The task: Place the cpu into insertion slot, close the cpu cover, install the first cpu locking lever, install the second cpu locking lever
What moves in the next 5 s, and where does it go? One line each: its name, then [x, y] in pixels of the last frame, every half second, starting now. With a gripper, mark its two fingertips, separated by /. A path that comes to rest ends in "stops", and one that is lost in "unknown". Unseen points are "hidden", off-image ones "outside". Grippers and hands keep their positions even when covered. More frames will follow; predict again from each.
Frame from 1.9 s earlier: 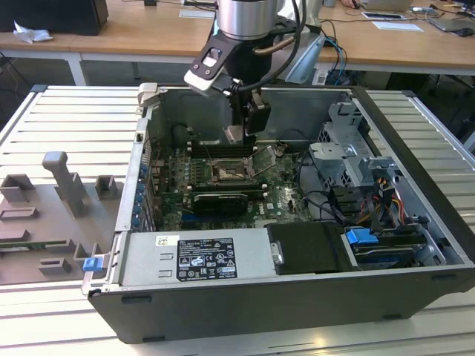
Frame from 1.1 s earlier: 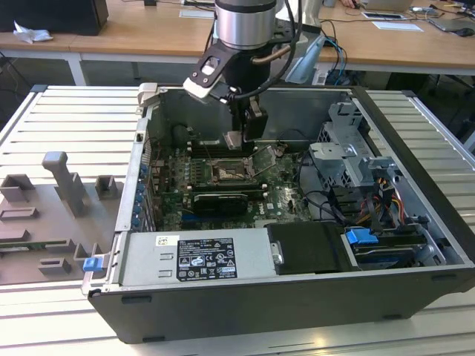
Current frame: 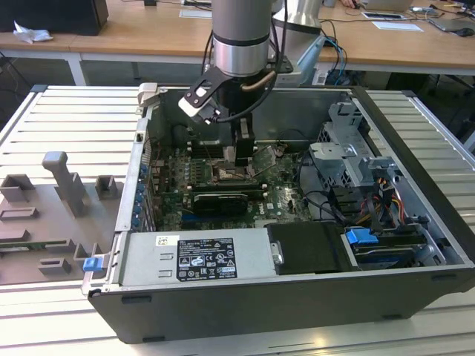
square silver CPU: [235, 154] [234, 155] [233, 156] [233, 157] [232, 158] [231, 159] [231, 161] [231, 163] stops
gripper: [242, 165]/[239, 149] [241, 169]/[238, 152] [240, 170]/[238, 153] [239, 173]/[236, 156] [238, 169]/[235, 154] [237, 173]/[234, 157] [236, 174]/[233, 159] stops

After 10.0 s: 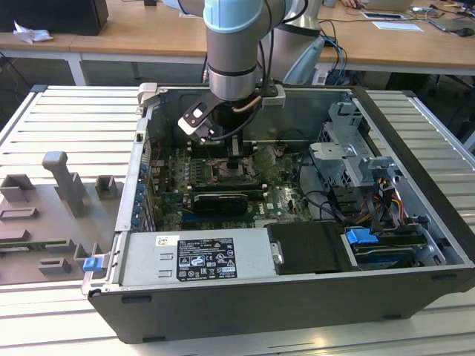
gripper: [233, 169]/[233, 168] [233, 168]/[233, 168] [233, 168]/[233, 168] [233, 167]/[233, 167] [234, 167]/[234, 167] [235, 164]/[235, 164] [235, 162]/[235, 161] [236, 154]/[236, 153] [236, 149]/[236, 149] [240, 149]/[240, 149] [241, 148]/[241, 148]

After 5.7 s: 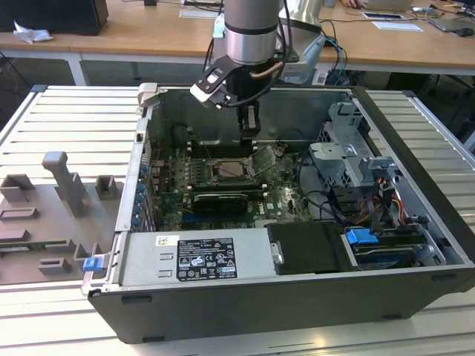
gripper: [246, 147]/[246, 147] [250, 146]/[250, 146] [257, 145]/[257, 145] [271, 150]/[271, 149] [277, 151]/[277, 151] [279, 151]/[279, 151] [280, 151]/[280, 151] [282, 152]/[282, 152] [283, 156]/[283, 156] [280, 156]/[280, 156] [278, 156]/[278, 156]

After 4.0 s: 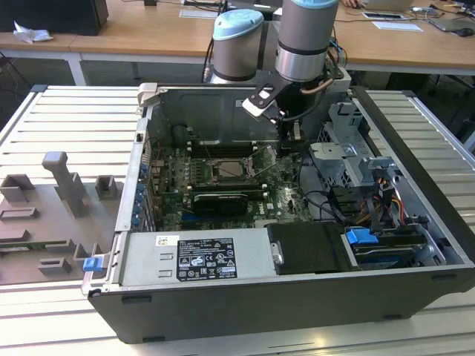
metal CPU socket cover: [261, 161] [260, 160] [259, 160] [258, 159] [256, 159] [254, 158] [252, 158] [249, 157] [247, 157] [241, 162] [231, 169]
gripper: [283, 156]/[283, 156] [280, 156]/[280, 156] [278, 156]/[278, 156] [276, 156]/[276, 156] [272, 156]/[272, 156] [269, 157]/[268, 156] [264, 157]/[264, 156] [261, 157]/[261, 156] [258, 157]/[258, 157] [254, 157]/[254, 157] [251, 157]/[250, 157]

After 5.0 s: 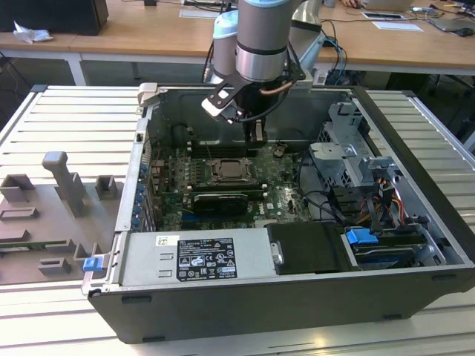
gripper: [251, 157]/[250, 157] [247, 159]/[247, 159] [242, 163]/[241, 163] [239, 164]/[239, 164] [237, 165]/[237, 165] [236, 165]/[236, 165] [234, 166]/[234, 166] [232, 166]/[231, 166] [228, 168]/[228, 168] [223, 169]/[223, 169] [223, 172]/[223, 171]

